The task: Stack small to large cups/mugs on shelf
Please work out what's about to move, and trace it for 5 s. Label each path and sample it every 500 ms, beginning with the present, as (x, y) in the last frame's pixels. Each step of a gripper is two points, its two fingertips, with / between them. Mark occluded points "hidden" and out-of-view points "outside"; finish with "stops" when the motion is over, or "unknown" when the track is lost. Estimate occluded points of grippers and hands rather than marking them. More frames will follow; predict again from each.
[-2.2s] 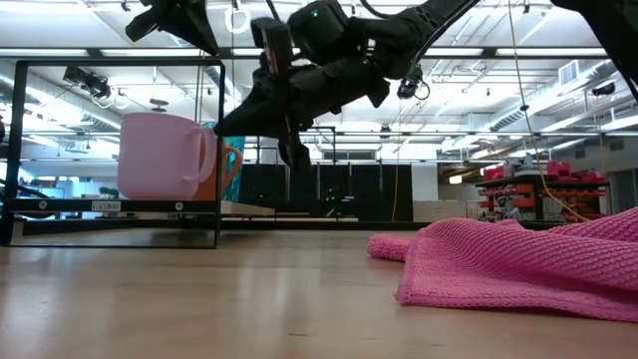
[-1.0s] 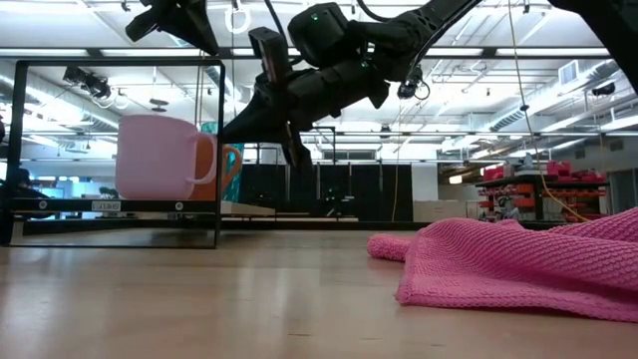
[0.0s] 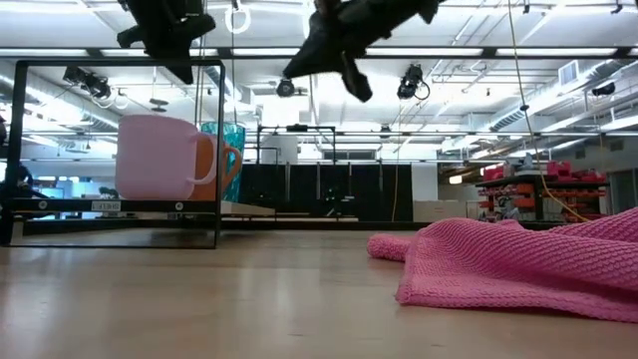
robot's left gripper: (190, 82)/(191, 82) (172, 120)/(173, 120) (165, 131)/(166, 131) (166, 130)/(167, 131) (167, 130)/(168, 130) (169, 130)/(171, 130) (180, 127)/(182, 126) (209, 92)/(210, 91) (225, 16)/(227, 15) outside outside
robot's right gripper: (285, 76)/(285, 77) (271, 117)/(271, 118) (246, 148)/(247, 148) (241, 148)/(241, 148) (239, 148)/(239, 148) (240, 151)/(240, 151) (242, 102)/(242, 103) outside outside outside outside

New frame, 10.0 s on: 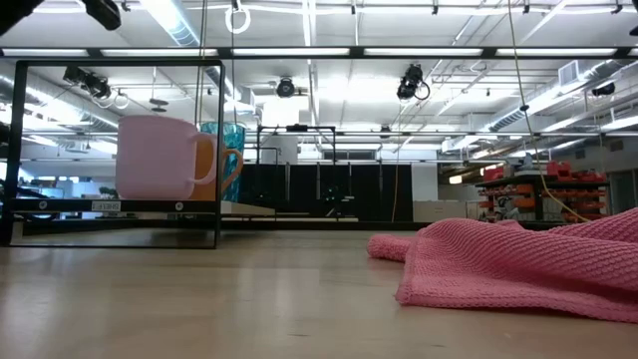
robot's left gripper: outside outside outside outside outside outside outside (169, 35)/(168, 33) (166, 80)/(167, 79) (147, 100)/(149, 99) (143, 120)/(145, 120)

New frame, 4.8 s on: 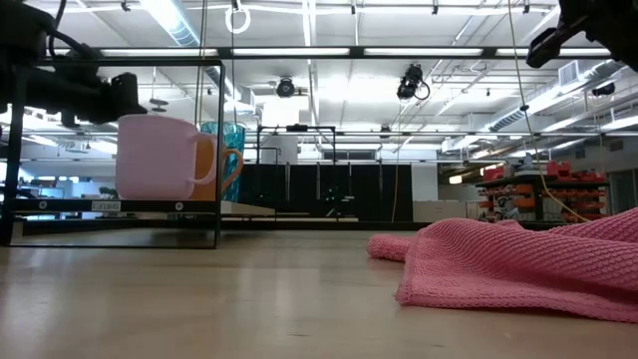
robot's left gripper: (146, 112)/(147, 111) (140, 123)/(142, 123) stops
robot's right gripper: outside (526, 6)/(524, 8) (505, 49)/(504, 51) (498, 83)/(497, 84) stops

